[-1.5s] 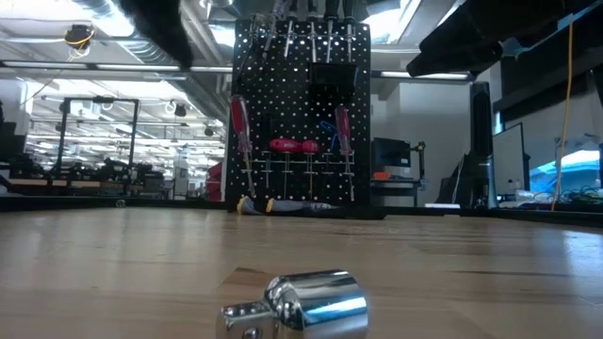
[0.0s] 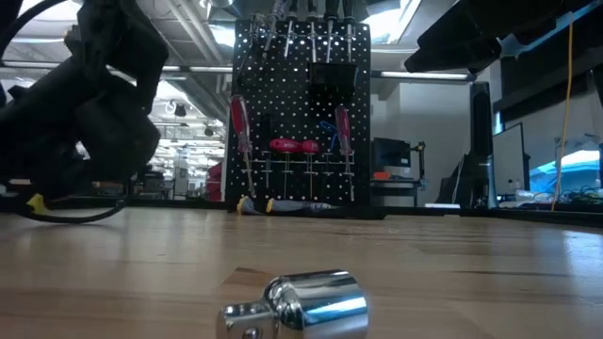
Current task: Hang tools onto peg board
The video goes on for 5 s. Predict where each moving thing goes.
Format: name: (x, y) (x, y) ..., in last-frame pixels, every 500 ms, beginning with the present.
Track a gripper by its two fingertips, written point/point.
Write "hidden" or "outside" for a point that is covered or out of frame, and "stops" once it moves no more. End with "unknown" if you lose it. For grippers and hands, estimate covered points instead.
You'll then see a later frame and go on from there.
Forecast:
robot's left gripper: outside outside outside outside (15, 192)/outside (197, 119)/(191, 119) (315, 51)/(319, 50) (325, 43)/(330, 43) (324, 49)/(332, 48) (301, 10)/(310, 7) (201, 50)/(211, 52)
robot's right gripper: (423, 46)/(412, 67) (424, 47)/(412, 68) (424, 47)/(412, 68) (423, 47)/(412, 68) (424, 47)/(412, 68) (424, 47)/(412, 68) (425, 49)/(412, 69) (429, 60)/(416, 78) stops

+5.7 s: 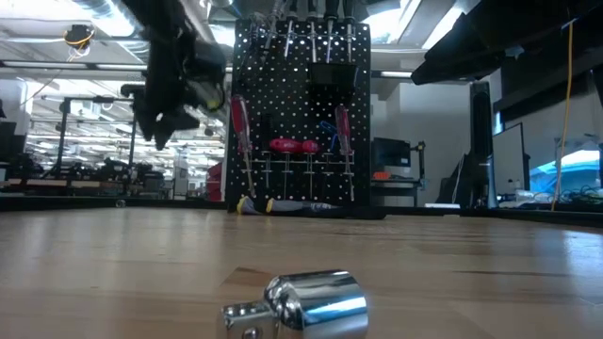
small chrome socket: (121, 203) (121, 203) (121, 203) (121, 203) (121, 203) (121, 203) (121, 203) (139, 204) stops
robot's left gripper: (151, 137)/(161, 145) (135, 164)/(145, 173) (137, 184)/(145, 194) (128, 186)/(131, 194) (126, 185)/(123, 190) (119, 193)/(116, 196) (118, 194)/(116, 197) (122, 197)/(118, 200) (120, 175)/(116, 177) (132, 181)/(133, 183) (141, 183)/(142, 188)
robot's right gripper: (431, 61)/(418, 80) (431, 63)/(418, 81) (428, 71)/(417, 85) (418, 74)/(411, 85) (414, 93)/(407, 103) (410, 92)/(403, 101) (408, 94)/(401, 103) (408, 94)/(401, 103) (408, 94)/(401, 103) (408, 94)/(402, 102) (410, 98)/(403, 106)

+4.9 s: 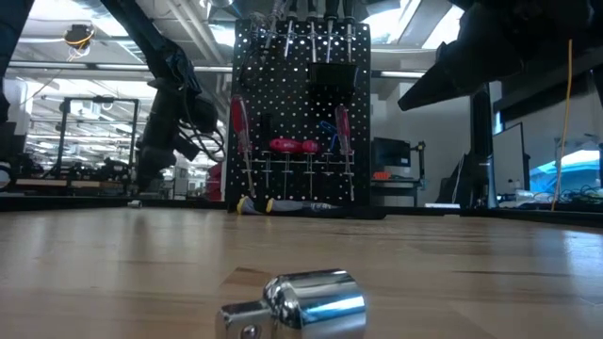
small chrome socket: (135, 204) (133, 204) (129, 204) (123, 204) (114, 204) (111, 204) hidden hidden hidden hidden hidden
robot's left gripper: (140, 184)/(141, 188) (139, 186)/(139, 190) (136, 199)/(133, 204) (133, 200)/(129, 204) (122, 204)/(116, 207) (119, 205)/(116, 206) (124, 196)/(122, 197) (138, 160)/(137, 161) (182, 110)/(181, 110) outside (326, 4)/(330, 3)

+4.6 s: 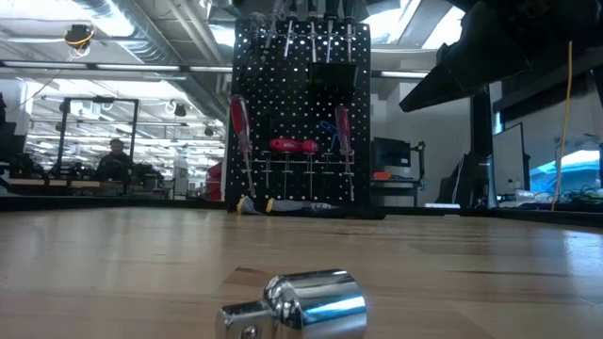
large chrome socket adapter: (297, 309) (297, 309) (297, 309) (297, 309) (297, 309) (297, 309) (297, 309) (297, 309) (295, 310) (282, 295) (286, 241)
robot's left gripper: outside (327, 12)/(331, 12) (325, 43)/(329, 43) (322, 29)/(332, 29) outside outside outside outside outside outside outside
robot's right gripper: (413, 99)/(405, 108) (413, 98)/(405, 108) (413, 99)/(405, 108) (413, 99)/(405, 108) (417, 97)/(407, 108) (430, 22)/(401, 60) outside/(348, 43) (387, 82)/(297, 142) (354, 317)/(279, 275) (309, 317)/(283, 292) (298, 252)/(287, 241)

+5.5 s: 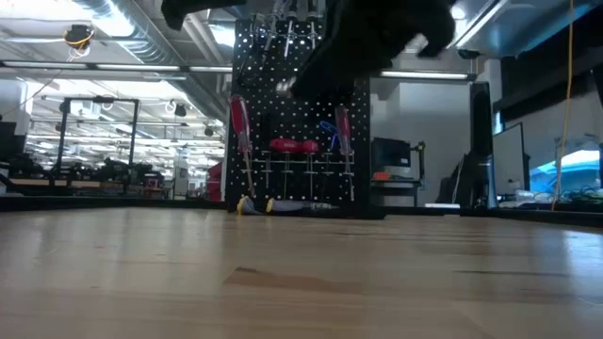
large chrome socket adapter: (291, 87) (321, 22) hidden hidden hidden hidden hidden hidden hidden hidden hidden
robot's left gripper: outside outside (231, 18)/(235, 15) (236, 32)/(239, 27) (202, 34)/(203, 28) (174, 38)/(172, 32) (165, 47)/(163, 44) (161, 47)/(159, 45) (161, 55)/(160, 53) (163, 66)/(162, 63) (159, 76)/(157, 74)
robot's right gripper: (296, 96)/(294, 94) (329, 34)/(331, 34) (335, 44)/(337, 45) (334, 47)/(342, 49) (384, 19)/(385, 26) (419, 41)/(419, 41) (444, 63)/(443, 65) (459, 92)/(459, 93) (459, 108)/(458, 109) stops

